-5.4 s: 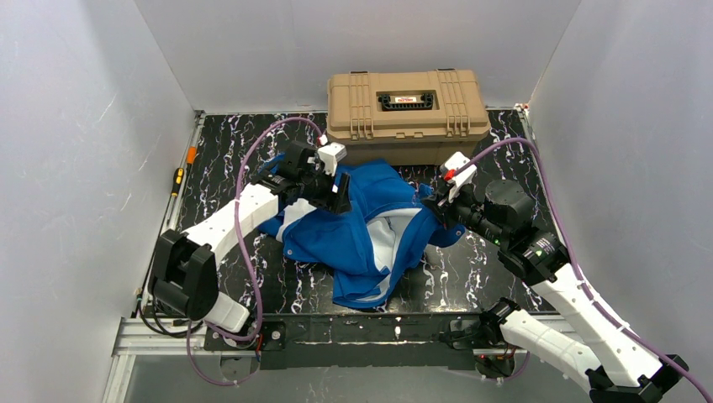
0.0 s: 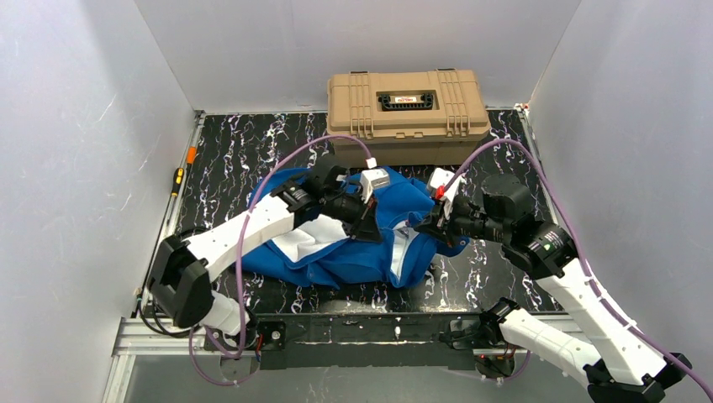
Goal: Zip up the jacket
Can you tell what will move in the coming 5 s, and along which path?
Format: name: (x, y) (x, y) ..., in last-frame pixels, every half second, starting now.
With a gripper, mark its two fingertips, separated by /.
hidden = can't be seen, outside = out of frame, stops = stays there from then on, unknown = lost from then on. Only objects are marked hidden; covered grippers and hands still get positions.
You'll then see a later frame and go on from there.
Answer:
left gripper: (380, 240)/(356, 237) (379, 239)/(357, 236) (378, 237)/(357, 234) (377, 235)/(357, 233) (376, 233)/(357, 232) (375, 232)/(357, 230) (375, 230)/(357, 229) (374, 228)/(358, 228) (373, 226)/(358, 226) stops

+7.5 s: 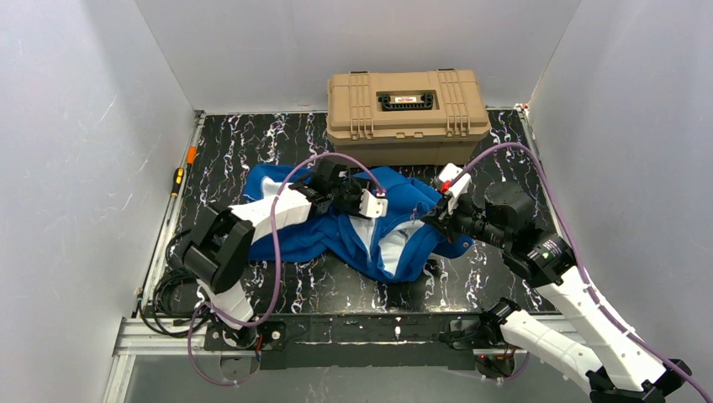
left gripper: (367, 214)/(359, 217) (360, 209)/(352, 213) (353, 205)/(345, 209) (346, 200)/(338, 205) (339, 196)/(332, 201) (333, 191)/(325, 197) (326, 187)/(318, 193) (319, 182)/(312, 189) (312, 177)/(305, 184) (305, 173)/(298, 180) (298, 168)/(291, 176)

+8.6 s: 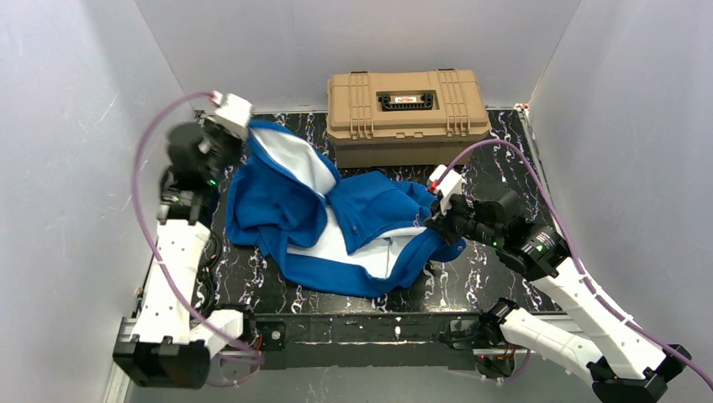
left gripper: (250, 136)/(243, 147) (256, 147)/(249, 158) (262, 157)/(255, 170) (268, 168)/(261, 181) (274, 179)/(267, 193) (280, 190)/(273, 204) (286, 200)/(279, 216) (292, 211)/(285, 227) (299, 222)/(291, 239) (305, 233)/(297, 250) (311, 244)/(303, 262)
right gripper: (426, 220)/(430, 227) (418, 222)/(422, 228) (410, 223)/(415, 230) (403, 224)/(407, 231) (395, 225)/(400, 232) (388, 226)/(392, 234) (380, 227)/(385, 235) (373, 228)/(377, 237) (365, 230)/(369, 238) (357, 231)/(362, 239) (350, 232)/(354, 241)

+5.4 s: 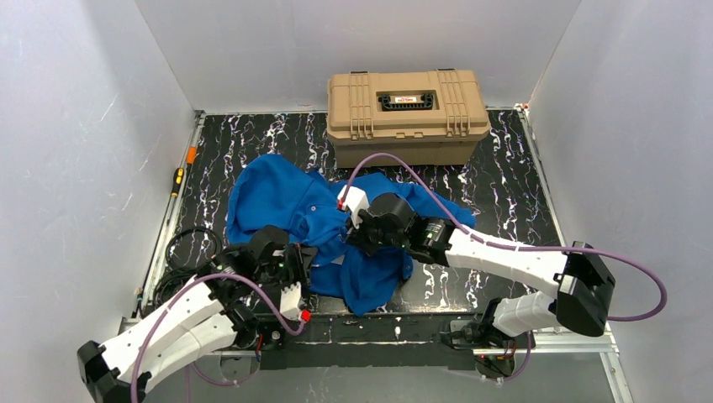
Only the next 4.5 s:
left gripper: (315, 252)/(308, 271) (328, 234)/(318, 256) (339, 216)/(327, 241) (340, 200)/(328, 227) (343, 211)/(330, 236) (335, 237)/(320, 262) (339, 251)/(326, 271) (343, 263)/(332, 280) (348, 275)/(338, 288) (350, 278)/(338, 293)
right gripper: (344, 233)/(349, 242) (362, 226)/(367, 234) (376, 221)/(382, 227) (374, 224)/(380, 230) (368, 233)/(374, 238) (375, 239)/(381, 244) (381, 240)/(387, 245) (387, 241)/(392, 247) stops

